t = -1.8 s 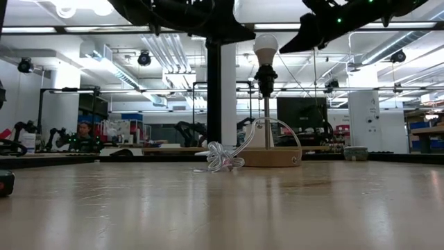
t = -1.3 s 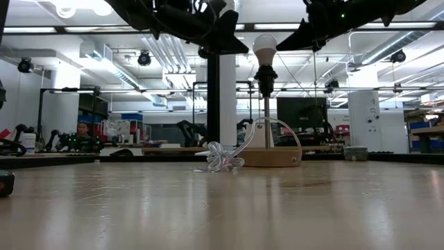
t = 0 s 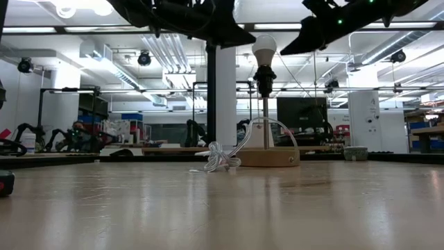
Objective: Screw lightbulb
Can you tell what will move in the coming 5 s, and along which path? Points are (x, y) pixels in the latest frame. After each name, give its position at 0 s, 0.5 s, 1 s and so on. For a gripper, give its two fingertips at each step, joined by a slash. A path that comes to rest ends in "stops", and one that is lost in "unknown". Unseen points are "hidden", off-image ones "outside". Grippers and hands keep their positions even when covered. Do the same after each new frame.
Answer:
robot's left gripper: (255, 41)/(255, 41) (253, 50)/(253, 50) (253, 43)/(253, 43) (251, 52)/(251, 52) (251, 52)/(251, 52) (253, 48)/(253, 48) (250, 60)/(250, 60) (253, 50)/(253, 50) (250, 55)/(250, 55) (255, 46)/(255, 46) (251, 54)/(251, 54)
robot's right gripper: (282, 54)/(282, 54) (277, 45)/(277, 45) (279, 53)/(279, 53) (275, 49)/(275, 49) (282, 56)/(282, 56) (276, 51)/(276, 51) stops

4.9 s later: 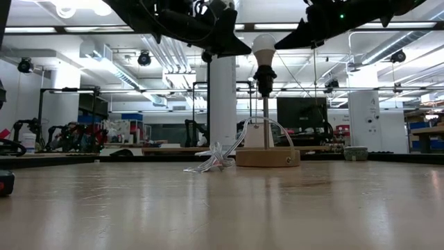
robot's left gripper: (252, 51)/(252, 51) (253, 41)/(253, 41) (252, 50)/(252, 50) (256, 43)/(256, 43) (252, 52)/(252, 52) (255, 49)/(255, 49) (254, 49)/(254, 49) (251, 42)/(251, 42) (250, 46)/(250, 46) (247, 52)/(247, 52) (247, 51)/(247, 51)

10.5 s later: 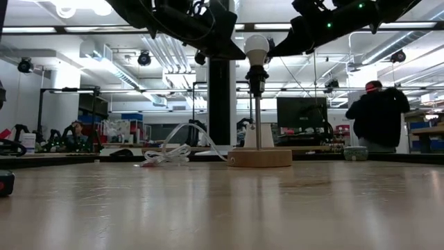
robot's left gripper: (246, 57)/(246, 57) (235, 50)/(235, 50) (178, 31)/(178, 31) (138, 42)/(138, 42) (131, 52)/(131, 52) (137, 72)/(137, 72) (140, 89)/(140, 89) (141, 103)/(141, 103) (140, 31)/(140, 31) (166, 9)/(166, 9) (229, 58)/(229, 58)
robot's right gripper: (269, 54)/(269, 54) (283, 57)/(283, 57) (312, 43)/(312, 43) (341, 46)/(341, 46) (340, 74)/(340, 74) (338, 79)/(338, 79) (338, 79)/(338, 79) (337, 78)/(337, 78) (337, 57)/(337, 57) (335, 46)/(335, 46) (289, 43)/(289, 43)

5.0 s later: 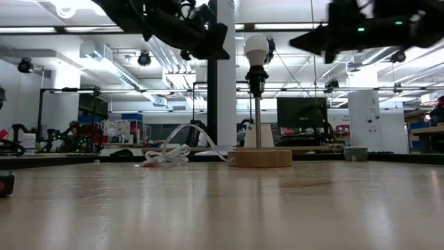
white light bulb: (257, 50) (246, 49) (246, 47) (248, 52) stops
robot's left gripper: (229, 58)/(229, 58) (239, 55)/(239, 55) (243, 51)/(243, 51) (243, 44)/(243, 44) (235, 55)/(235, 55) (239, 59)/(239, 59) (228, 53)/(228, 53) (236, 60)/(236, 60) (237, 53)/(237, 53) (233, 55)/(233, 55) (238, 53)/(238, 53)
robot's right gripper: (289, 43)/(289, 43) (258, 45)/(258, 45) (258, 45)/(258, 45) (259, 55)/(259, 55) (265, 42)/(265, 42) (263, 55)/(263, 55) (263, 39)/(263, 39) (263, 55)/(263, 55) (263, 41)/(263, 41) (266, 51)/(266, 51) (262, 47)/(262, 47)

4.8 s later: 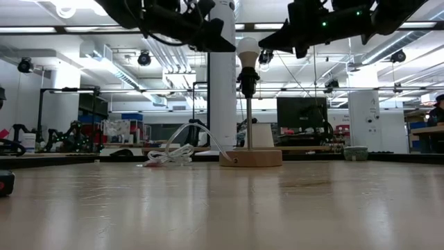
lamp with wooden base and cord: (250, 129) (253, 129) (253, 129) (258, 128) stops
robot's left gripper: (236, 49)/(236, 49) (234, 45)/(234, 45) (239, 55)/(239, 55) (244, 45)/(244, 45) (240, 50)/(240, 50) (246, 48)/(246, 48) (247, 40)/(247, 40) (247, 49)/(247, 49) (235, 51)/(235, 51) (243, 48)/(243, 48) (246, 42)/(246, 42)
robot's right gripper: (260, 44)/(260, 44) (270, 52)/(270, 52) (262, 49)/(262, 49) (264, 54)/(264, 54) (272, 43)/(272, 43) (266, 54)/(266, 54) (272, 55)/(272, 55) (268, 52)/(268, 52) (272, 52)/(272, 52) (266, 49)/(266, 49) (266, 51)/(266, 51)

